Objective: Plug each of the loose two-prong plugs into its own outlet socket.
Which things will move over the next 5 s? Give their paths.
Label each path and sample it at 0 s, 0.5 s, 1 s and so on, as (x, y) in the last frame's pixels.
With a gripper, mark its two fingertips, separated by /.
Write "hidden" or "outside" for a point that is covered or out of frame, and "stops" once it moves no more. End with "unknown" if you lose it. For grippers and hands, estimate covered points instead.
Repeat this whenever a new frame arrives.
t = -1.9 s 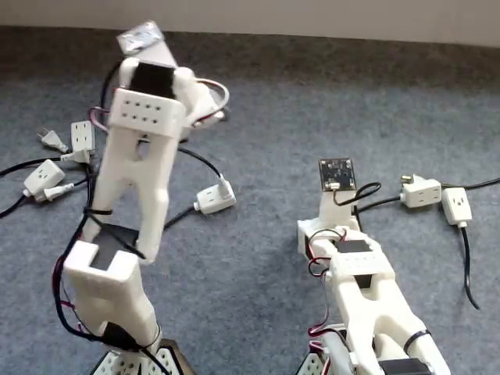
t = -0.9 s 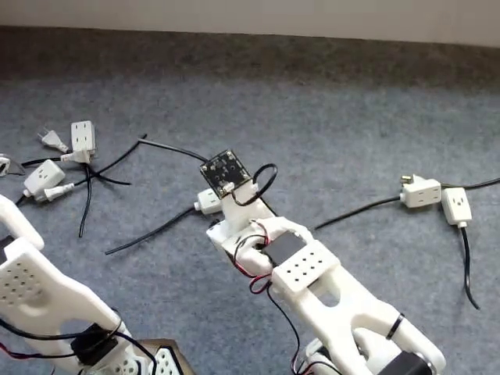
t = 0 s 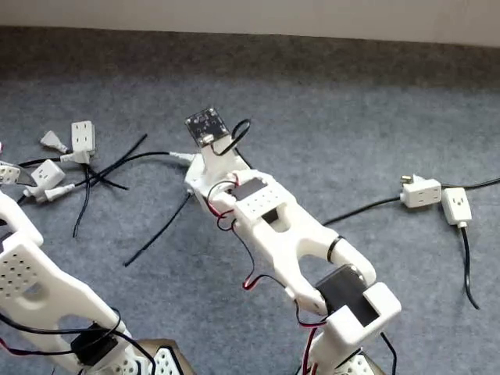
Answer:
white outlet socket with black cord: (198, 173) (198, 174) (199, 174) (208, 170) (241, 157) hidden hidden (340, 61) stops
white two-prong plug with black cord: (184, 158) (184, 156) hidden hidden (234, 128) (279, 68) (351, 32) (327, 50) (322, 55) stops
left gripper: (2, 207)/(37, 186) (2, 208)/(40, 185) (2, 208)/(40, 185) (3, 208)/(40, 186) (7, 210)/(47, 188) (22, 211)/(65, 184) (27, 213)/(76, 189) (27, 213)/(76, 189) (56, 218)/(100, 195) (92, 224)/(131, 202) (128, 231)/(161, 209)
right gripper: (196, 186)/(219, 171) (192, 178)/(216, 173) (191, 175)/(215, 172) (198, 169)/(222, 168) (241, 143)/(265, 144) (299, 89)/(324, 90) (361, 58)/(387, 61) (336, 67)/(359, 68) (360, 105)/(385, 107) (397, 149)/(425, 154) (434, 194)/(465, 201)

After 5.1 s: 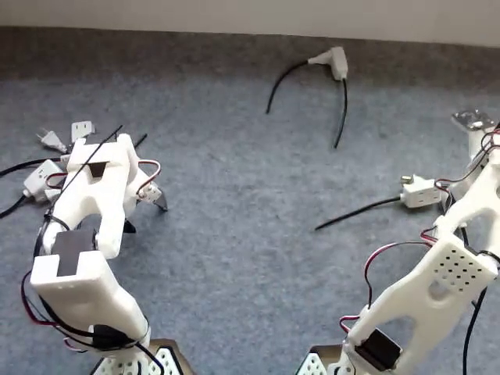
white outlet socket with black cord: (457, 207) (457, 207) (457, 207) (451, 205) hidden (409, 128) (340, 154) (281, 189) (269, 203) (274, 207) (279, 212)
white outlet socket with black cord: (421, 194) (421, 194) (421, 194) (415, 195) (410, 196) stops
right gripper: (441, 203)/(473, 211) (443, 204)/(473, 212) (445, 205)/(473, 213) (435, 203)/(462, 211) (431, 202)/(457, 210) (403, 148)/(429, 154) (328, 164)/(354, 164) (267, 198)/(293, 195) (247, 207)/(275, 203) (239, 204)/(269, 199) (230, 202)/(263, 195)

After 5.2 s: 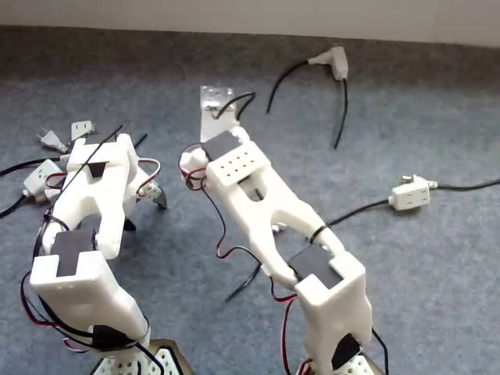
white outlet socket with black cord: (281, 213) (280, 212) (280, 212) (273, 213) (266, 214) (266, 214) (264, 214) (264, 214) (264, 214) (262, 216) (261, 218)
right gripper: (227, 201)/(261, 194) (257, 202)/(292, 195) (287, 204)/(323, 196) (278, 207)/(313, 198) (268, 209)/(303, 199) (268, 208)/(306, 198) (291, 221)/(331, 217) (277, 218)/(317, 212) (262, 215)/(303, 206) (276, 207)/(314, 202) (289, 200)/(325, 198)

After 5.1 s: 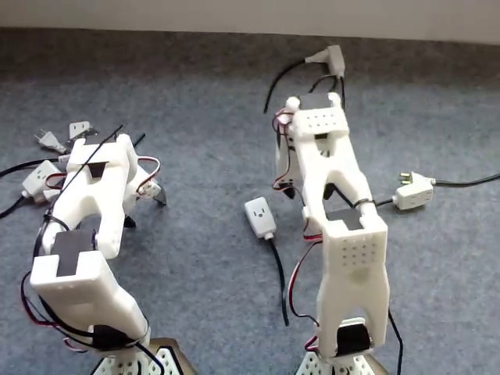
white outlet socket with black cord: (260, 218) (260, 218) (262, 220) (266, 218) (273, 216) (273, 216) (273, 216) (287, 215) (290, 213) hidden hidden
right gripper: (291, 198)/(327, 197) (261, 201)/(299, 194) (266, 220)/(302, 213) (281, 228)/(319, 221) (290, 216)/(327, 213) (259, 190)/(300, 181) (262, 226)/(301, 215) (287, 223)/(326, 216) (310, 226)/(348, 221) (307, 251)/(345, 242) (299, 281)/(337, 266)

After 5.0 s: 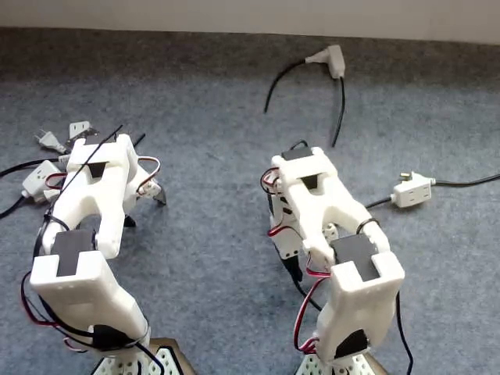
white outlet socket with black cord: hidden (290, 213) (290, 213) (292, 216) (292, 211) (284, 199) (271, 192) (263, 192) (254, 193) stops
right gripper: (299, 281)/(337, 266) (312, 237)/(349, 229) (265, 215)/(302, 200) (275, 216)/(303, 205) (279, 209)/(304, 201) (271, 193)/(296, 189) (259, 184)/(285, 182) (250, 192)/(276, 188) (238, 198)/(269, 191) (229, 159)/(266, 150) (260, 155)/(297, 146)

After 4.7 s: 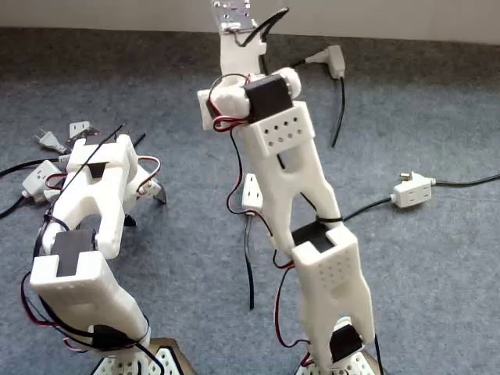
white two-prong plug with black cord: (57, 191) (57, 191) (57, 191) (57, 191) (57, 191) (57, 191) (59, 195) (61, 200) (51, 206) (37, 220) (60, 204)
left gripper: (137, 226)/(166, 205) (136, 216)/(165, 196) (98, 218)/(132, 198) (60, 220)/(100, 200) (31, 219)/(72, 189) (27, 218)/(62, 183) (35, 217)/(65, 189) (45, 214)/(73, 195) (31, 222)/(57, 199) (22, 232)/(39, 213) (47, 216)/(69, 209)
right gripper: (228, 134)/(266, 125) (281, 168)/(319, 160) (293, 195)/(324, 190) (304, 222)/(329, 220) (311, 238)/(332, 238) stops

